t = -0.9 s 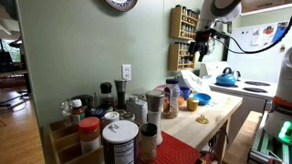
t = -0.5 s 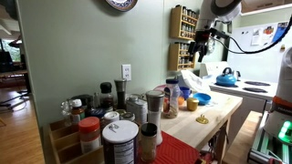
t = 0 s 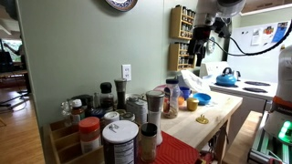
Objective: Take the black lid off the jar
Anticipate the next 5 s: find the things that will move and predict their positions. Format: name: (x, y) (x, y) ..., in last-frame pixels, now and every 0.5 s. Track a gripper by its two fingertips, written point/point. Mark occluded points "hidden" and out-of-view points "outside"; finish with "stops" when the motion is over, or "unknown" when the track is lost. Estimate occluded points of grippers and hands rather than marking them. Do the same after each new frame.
gripper: (197, 66)/(191, 65) (182, 71)/(175, 69) (178, 75)/(170, 74) (176, 77)/(167, 77) (175, 80)/(167, 81) (175, 80)/(167, 81) (173, 81)/(167, 82) (172, 79)/(167, 80) stops

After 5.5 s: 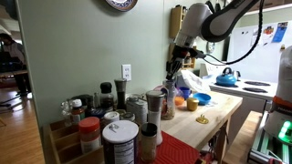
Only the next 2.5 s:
dark jar lid: (170, 77) (171, 89) (173, 101) (174, 108) stops
gripper: (169, 79)/(168, 79) (169, 80)/(169, 80) (172, 80)/(170, 80) (186, 81)/(178, 83) (189, 83)/(180, 85) (190, 76)/(187, 75)

